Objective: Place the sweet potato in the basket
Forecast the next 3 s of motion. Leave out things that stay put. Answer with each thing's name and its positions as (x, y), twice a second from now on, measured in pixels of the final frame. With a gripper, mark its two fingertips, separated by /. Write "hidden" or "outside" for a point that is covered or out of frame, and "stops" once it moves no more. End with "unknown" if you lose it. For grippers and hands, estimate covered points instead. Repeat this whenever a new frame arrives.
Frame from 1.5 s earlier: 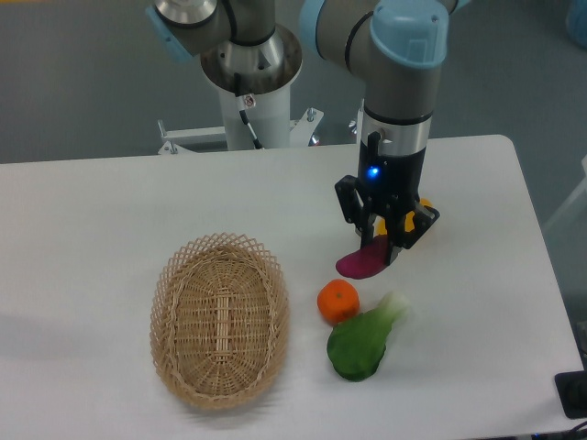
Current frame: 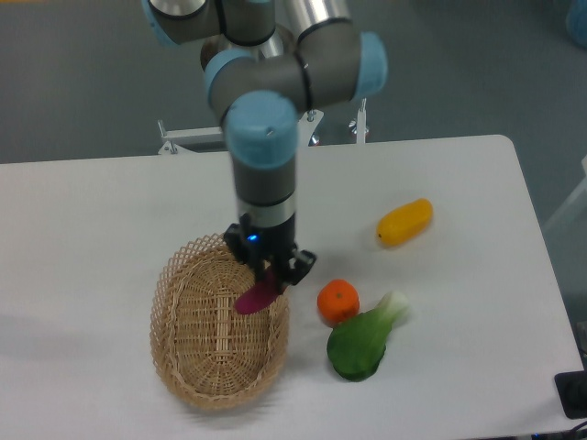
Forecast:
purple sweet potato: (260, 294) (252, 309) (245, 324) (238, 339) stops
gripper: (283, 287)/(263, 279) (244, 312)/(225, 302) (247, 316)/(214, 297) (255, 323)/(211, 302) (332, 289)/(278, 273) (370, 234)/(317, 212) (380, 211)/(331, 185)

